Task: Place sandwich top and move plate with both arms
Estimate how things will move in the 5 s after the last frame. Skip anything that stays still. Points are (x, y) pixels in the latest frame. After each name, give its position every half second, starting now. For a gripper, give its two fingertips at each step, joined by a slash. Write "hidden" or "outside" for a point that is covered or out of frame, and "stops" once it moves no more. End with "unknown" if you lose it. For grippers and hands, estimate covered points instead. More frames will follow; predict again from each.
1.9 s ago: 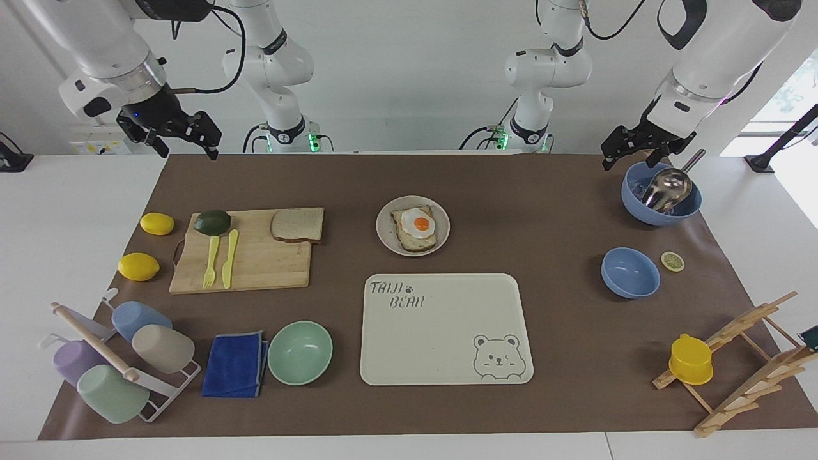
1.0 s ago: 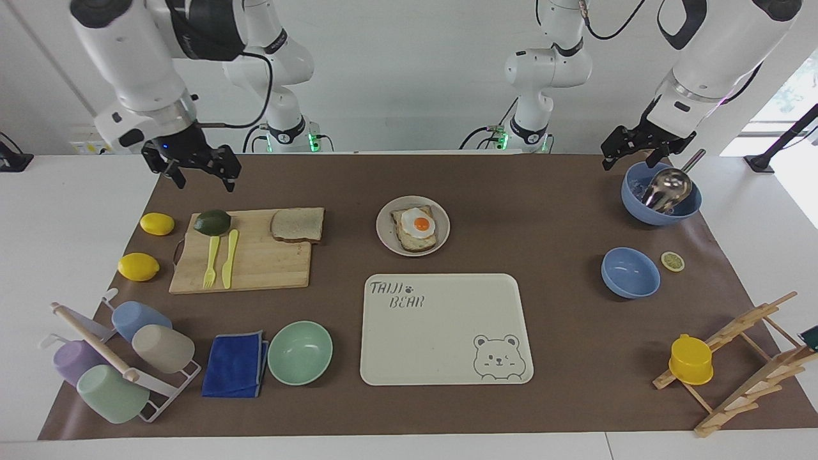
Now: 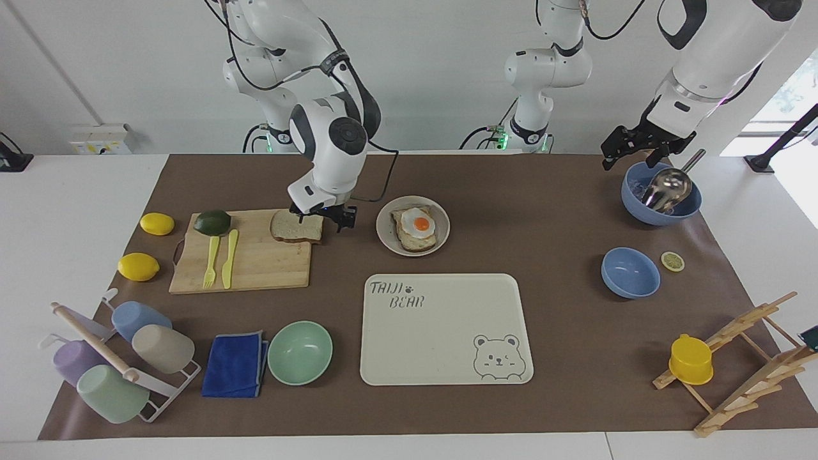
plain bread slice: (297, 225) (297, 225) (297, 225) (299, 224) (308, 221) (375, 206) (404, 213) (412, 220) (414, 225) stops
robot's left gripper: (609, 166)/(649, 163) (609, 166)/(649, 163) (609, 166)/(649, 163) (609, 166)/(649, 163) (609, 166)/(649, 164) (608, 167)/(648, 164) (608, 169)/(648, 167) (606, 173)/(646, 170) (605, 177)/(644, 175) (569, 190)/(607, 191) (513, 202)/(549, 203)
robot's right gripper: (309, 220)/(342, 230) (311, 223)/(338, 232) (307, 218)/(331, 227) (306, 215)/(326, 222) (324, 208)/(329, 210) (380, 182)/(383, 182) (410, 191)/(413, 192) (420, 199)/(423, 199) (424, 210)/(438, 210) (406, 209)/(441, 210) (289, 198)/(331, 207)

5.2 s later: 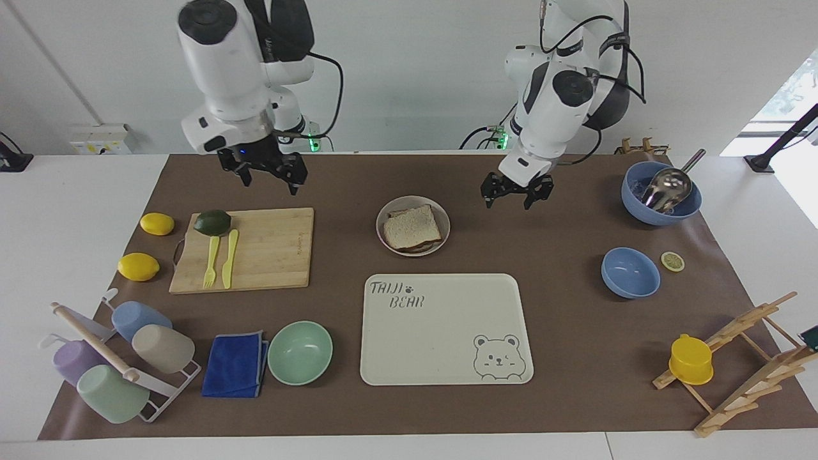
plain bread slice: (413, 227) (413, 227) (413, 227) (413, 227) (413, 227) (427, 236) (443, 254) (455, 307) (450, 324) (449, 328) (451, 332)
round white plate: (413, 226) (413, 226) (413, 226) (413, 226) (413, 226) (425, 234) (441, 250) (452, 302) (447, 319) (446, 323) (446, 326)
bread slice with fried egg: (414, 227) (414, 227) (414, 227) (414, 227) (415, 227) (426, 236) (441, 253) (451, 305) (446, 321) (445, 325) (445, 328)
robot's left gripper: (490, 205)/(525, 207) (458, 218)/(486, 219) (444, 228)/(468, 229) (442, 228)/(460, 229) (444, 228)/(453, 228) (448, 228)/(449, 228) (481, 240)/(483, 240) (492, 295)/(493, 295) (487, 314)/(488, 314) (488, 317)/(489, 317) (482, 316)/(503, 317)
robot's right gripper: (250, 183)/(293, 191) (167, 167)/(213, 169) (169, 175)/(215, 177) (151, 171)/(199, 172) stops

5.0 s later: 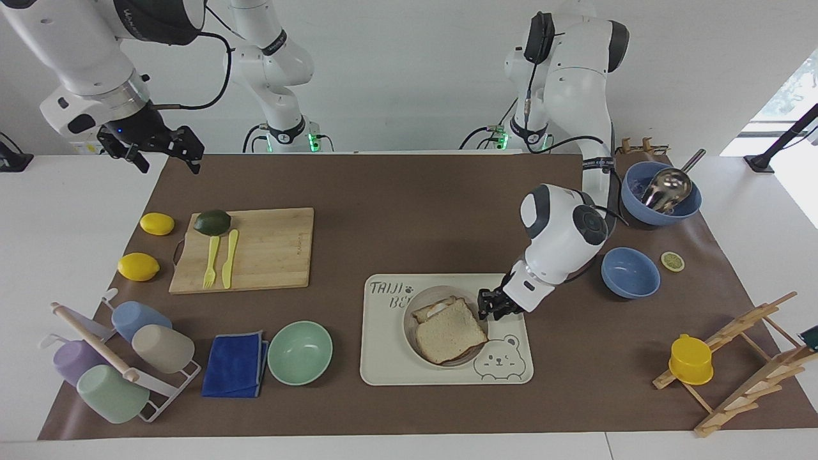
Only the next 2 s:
robot's left gripper: (482, 316)/(500, 317) (539, 299)/(573, 299) (604, 222)/(645, 220) (596, 175)/(636, 173) (588, 177)/(628, 176)

